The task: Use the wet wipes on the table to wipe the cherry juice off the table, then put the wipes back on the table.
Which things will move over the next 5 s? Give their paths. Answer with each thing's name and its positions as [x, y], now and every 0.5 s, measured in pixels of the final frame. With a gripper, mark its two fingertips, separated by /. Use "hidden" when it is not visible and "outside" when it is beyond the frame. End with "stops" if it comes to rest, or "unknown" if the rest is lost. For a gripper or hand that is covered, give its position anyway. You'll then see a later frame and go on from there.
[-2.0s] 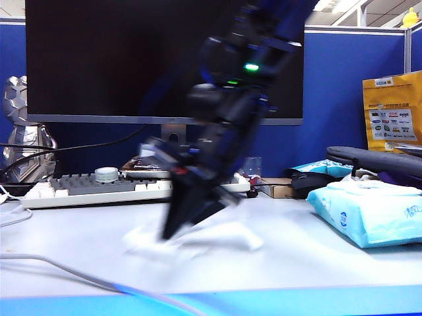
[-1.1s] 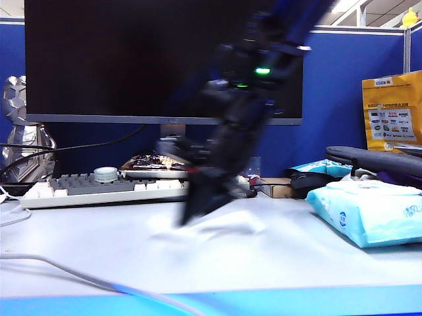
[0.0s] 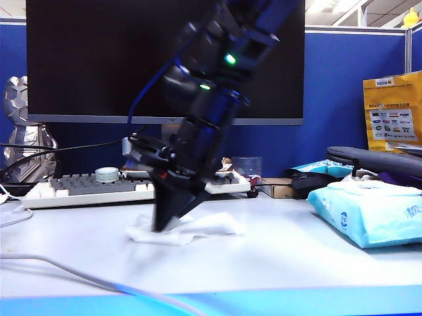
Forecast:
white wet wipe: [185, 228] [283, 212] [214, 223] [280, 212] [221, 213] [182, 215] [218, 215] [285, 206] [230, 211] [223, 205] [215, 180]
robot's right gripper: [159, 232]/[161, 232] [259, 217]/[261, 216] [194, 230]/[196, 229] [256, 217]/[258, 216] [124, 226]/[126, 226] [122, 223]/[124, 223] [215, 215]/[217, 214] [310, 209]/[312, 209] [194, 215]/[196, 215] [181, 171]/[203, 177] [200, 122]/[215, 125]

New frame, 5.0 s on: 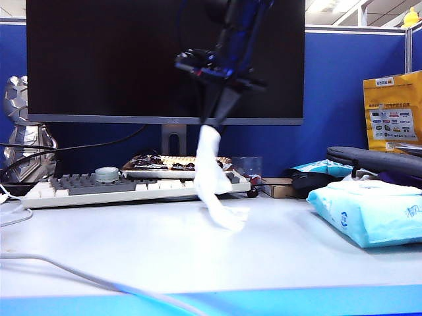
white wet wipe: [215, 180] [198, 112] [178, 121] [142, 219] stops
robot's right gripper: [200, 122]/[214, 126] [180, 50]/[197, 59] [196, 19]/[208, 24] outside outside outside outside outside outside outside outside

